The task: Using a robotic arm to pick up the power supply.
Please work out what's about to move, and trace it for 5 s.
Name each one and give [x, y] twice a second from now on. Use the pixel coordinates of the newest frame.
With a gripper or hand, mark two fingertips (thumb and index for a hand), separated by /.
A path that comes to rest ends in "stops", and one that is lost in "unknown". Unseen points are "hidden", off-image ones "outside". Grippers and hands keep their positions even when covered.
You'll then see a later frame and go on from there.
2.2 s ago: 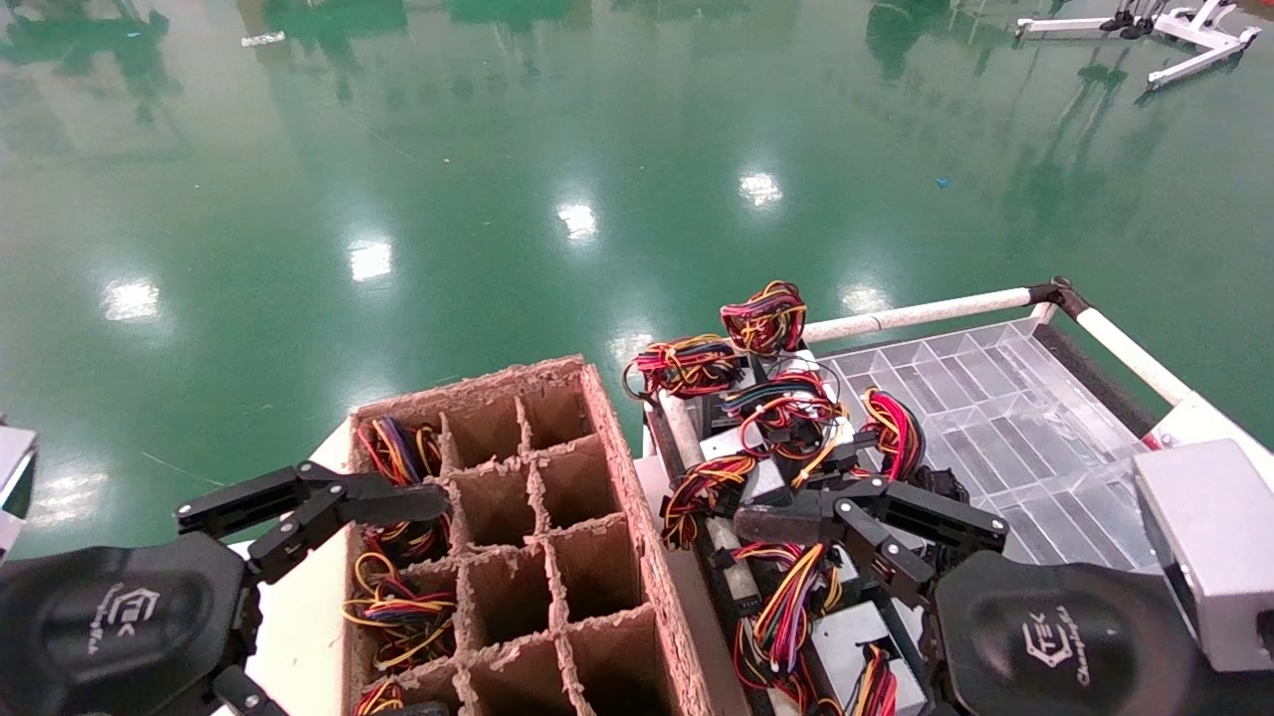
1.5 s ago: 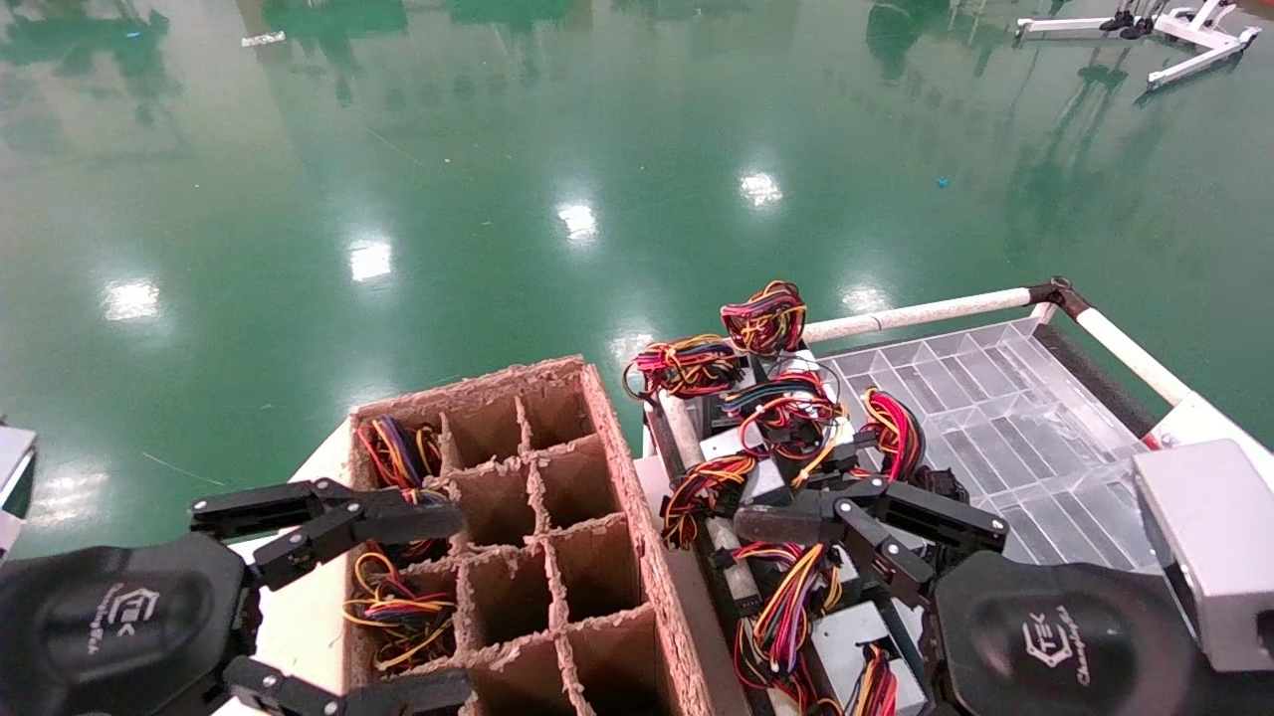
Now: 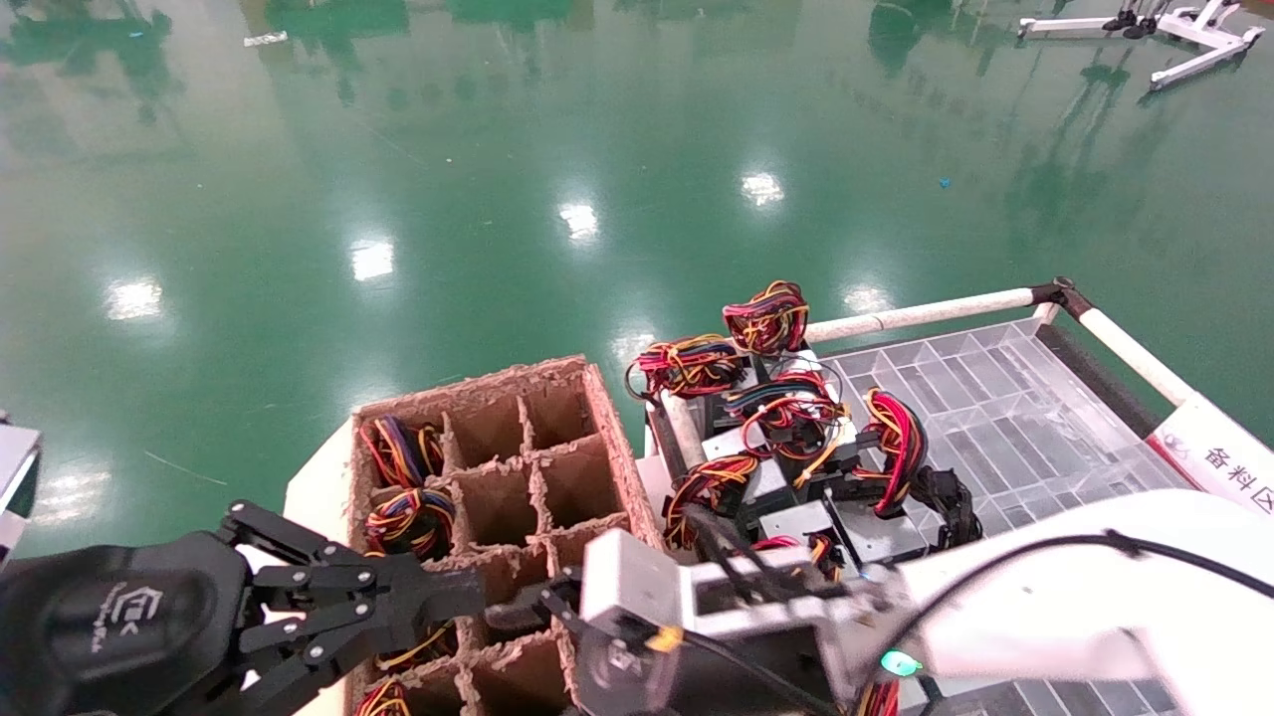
grey power supply with coloured cables: [408, 622] [408, 622] [408, 622] [408, 622] [408, 621] [408, 613] [410, 587] [419, 491] [515, 337] [695, 193] [793, 192]
robot's left gripper: [481, 586]/[481, 576] [481, 596]/[480, 567] [472, 640]/[470, 532] [452, 686]/[451, 504] [440, 706]/[442, 494] stops
robot's right gripper: outside/[505, 630] [423, 703]/[442, 588] [398, 694]/[414, 591] [387, 660]/[399, 599] [392, 627]/[400, 594] [397, 612]/[403, 593] [385, 577]/[388, 571] [393, 430]/[397, 425] [516, 159]/[519, 156] [693, 60]/[697, 56] [803, 37]/[807, 32]

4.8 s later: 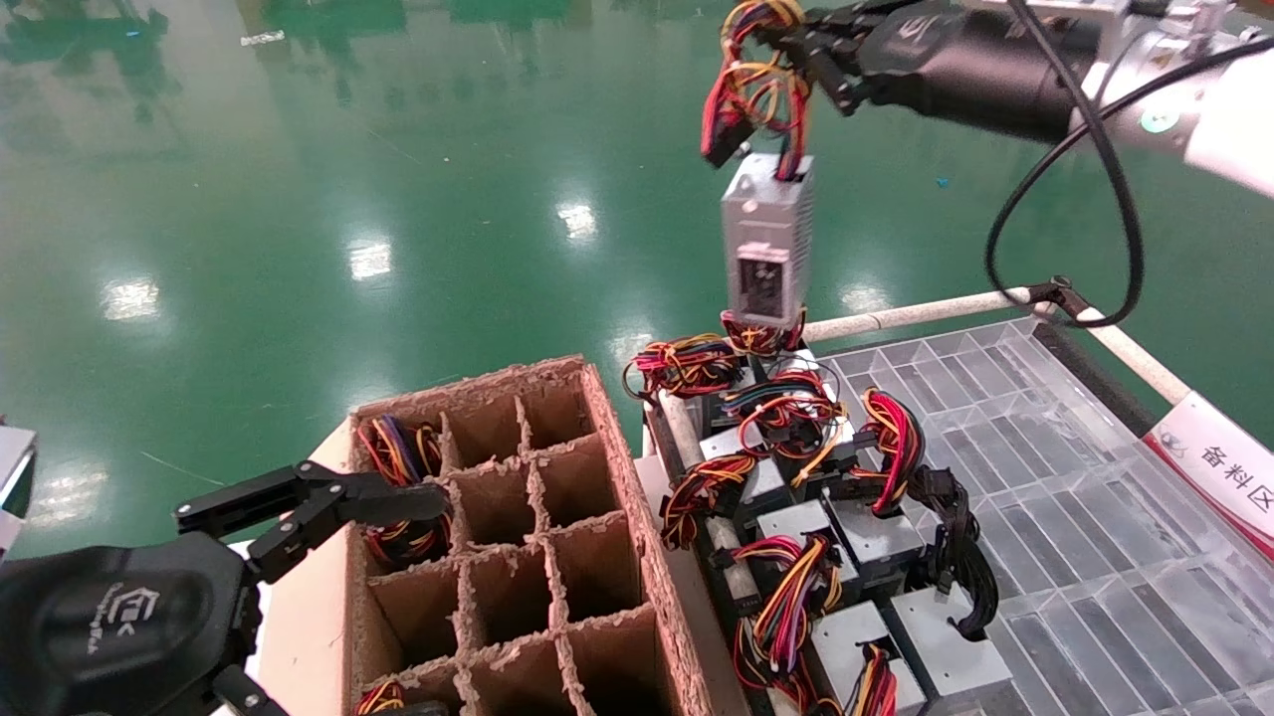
grey power supply with coloured cables: [762, 195] [840, 187] [830, 251] [836, 239] [847, 243] [834, 298] [830, 306] [836, 318] [853, 308] stops
robot's right gripper: [766, 43]/[770, 39] [832, 70]/[835, 65] [824, 141]/[827, 136] [844, 121]/[847, 117] [853, 141]/[856, 137] [823, 201]/[826, 197] [820, 227]/[823, 224] [845, 246]/[848, 244] [871, 232]/[875, 231] [860, 213]/[864, 212] [859, 237]/[863, 236]

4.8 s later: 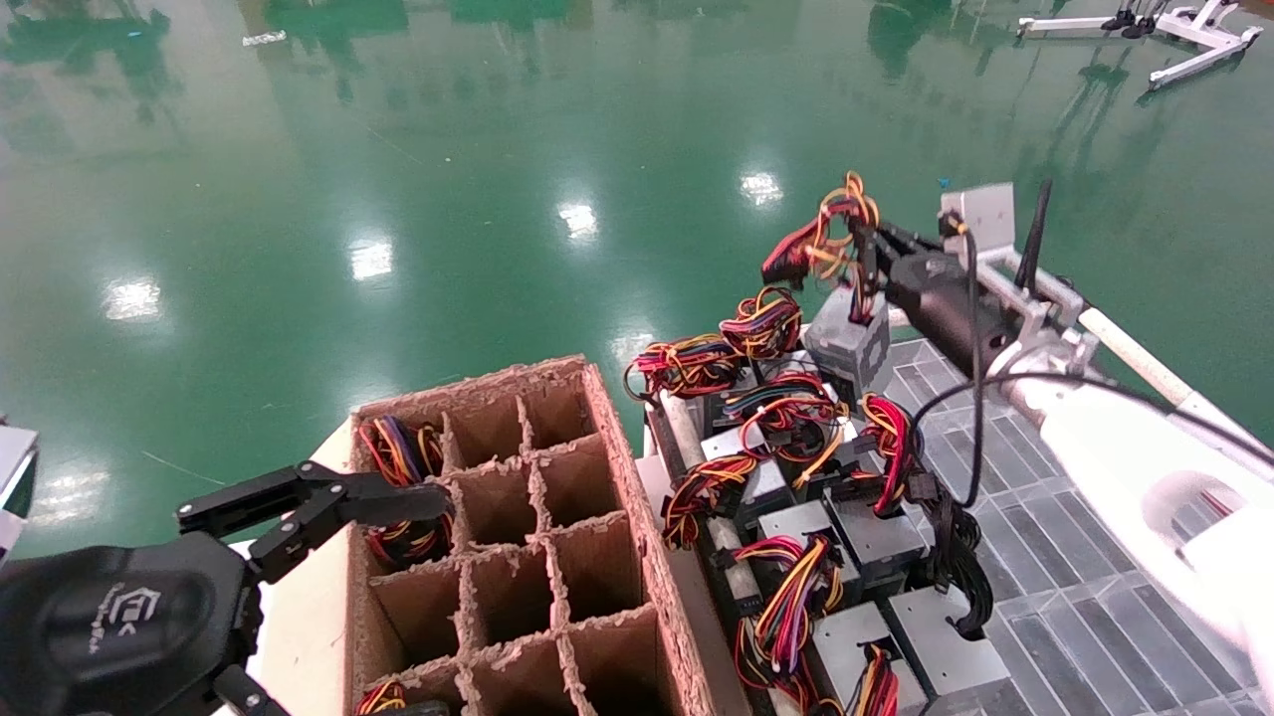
grey power supply with coloured cables: [840, 304] [852, 310] [860, 316] [873, 329] [883, 339] [888, 340] [889, 345] [891, 356] [890, 381] [870, 358] [850, 335]
human hand on the right: outside outside outside outside outside [490, 141]/[478, 153] [659, 255]/[645, 267] [823, 326]/[809, 339] [938, 247]/[930, 264] outside outside
robot's right gripper: [853, 229]/[857, 228] [873, 235]/[877, 235] [893, 258]/[897, 258] [933, 288]/[936, 289] [954, 308]/[957, 309] [960, 316]/[964, 316] [956, 317]/[960, 316] [954, 318]/[958, 317] [941, 316]/[944, 314] [862, 272]/[865, 270] [855, 258]/[859, 256]

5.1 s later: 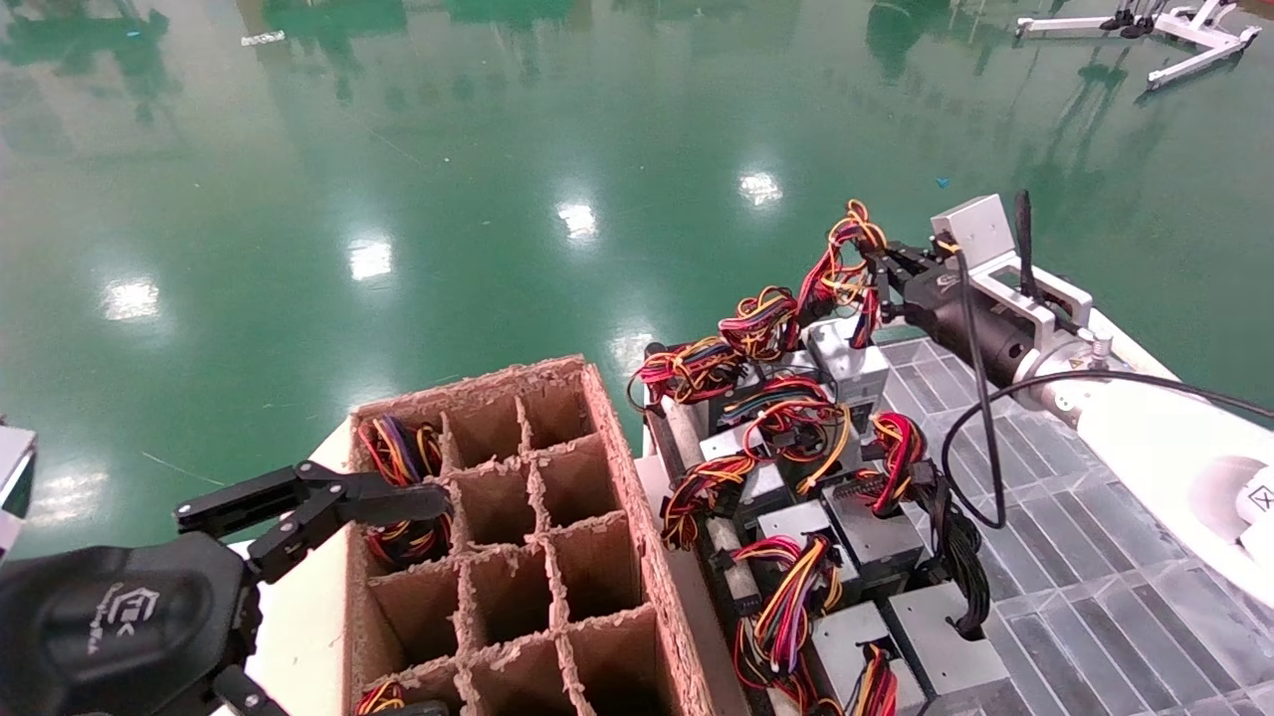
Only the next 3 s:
robot's right gripper: [858, 255]/[862, 253] [862, 255]/[866, 253] [856, 257]/[876, 248] [856, 289]/[899, 265] [852, 288]/[907, 261] [786, 326]/[833, 292] [753, 370]/[792, 323]

